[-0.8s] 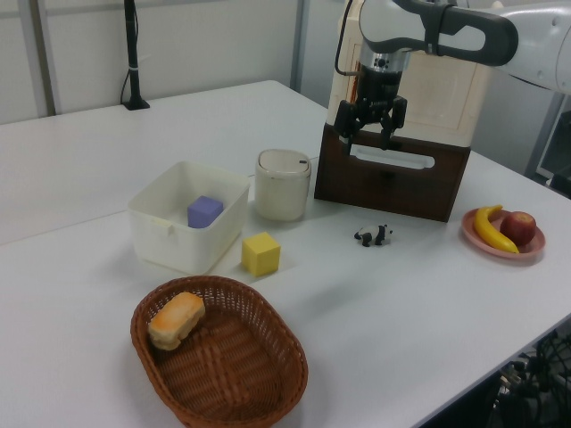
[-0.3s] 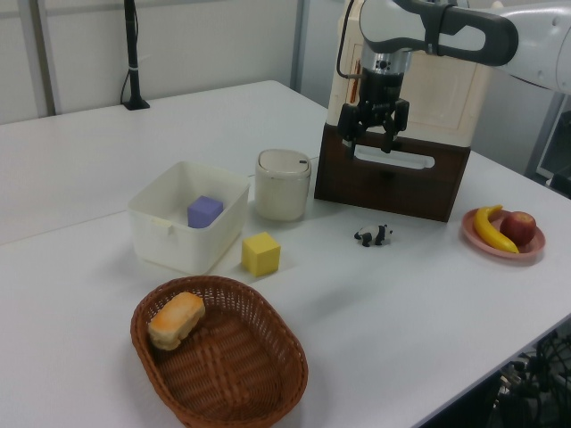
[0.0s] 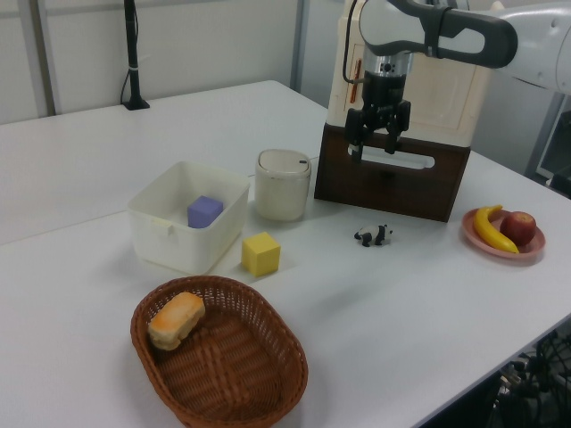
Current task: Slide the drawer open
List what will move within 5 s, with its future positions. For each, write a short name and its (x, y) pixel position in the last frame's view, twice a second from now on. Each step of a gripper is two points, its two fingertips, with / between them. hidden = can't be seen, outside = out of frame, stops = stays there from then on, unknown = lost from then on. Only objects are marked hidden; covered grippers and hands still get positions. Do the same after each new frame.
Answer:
dark brown drawer with white handle: (393, 158) (393, 158) (393, 158) (393, 158) (393, 158) (393, 160) (392, 162) (391, 166) (390, 171) stops
gripper: (389, 152)/(358, 161) (406, 145)/(381, 158) (408, 139)/(388, 156) (404, 132)/(387, 153) (394, 162)/(380, 181) (389, 170)/(380, 184) (387, 176)/(378, 190) (380, 174)/(371, 189) (375, 181)/(366, 196) (367, 156)/(353, 176) (385, 141)/(357, 152)

